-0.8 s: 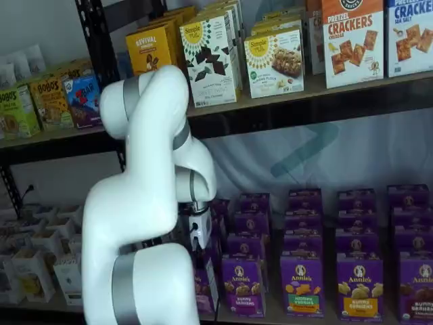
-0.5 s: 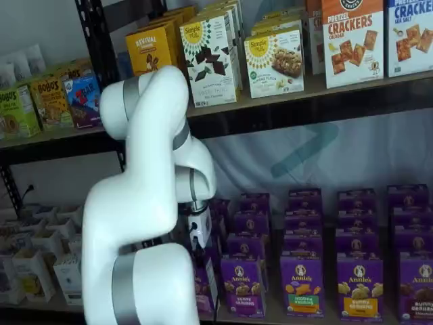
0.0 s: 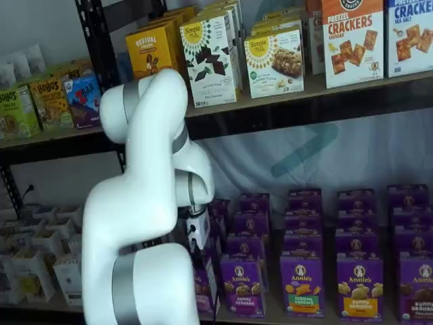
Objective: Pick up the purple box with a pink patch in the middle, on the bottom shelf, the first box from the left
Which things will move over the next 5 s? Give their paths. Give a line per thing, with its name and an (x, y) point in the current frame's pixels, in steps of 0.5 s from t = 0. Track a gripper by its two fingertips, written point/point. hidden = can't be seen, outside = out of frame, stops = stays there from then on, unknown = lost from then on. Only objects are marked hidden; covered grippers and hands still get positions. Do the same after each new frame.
gripper: (200, 266)/(207, 245) (198, 266)/(205, 245) (196, 269)/(203, 248) (195, 273)/(202, 252) (197, 276)/(204, 256) (196, 279)/(203, 259) (197, 278)/(203, 262) (198, 278)/(203, 262) (199, 277)/(203, 265) stops

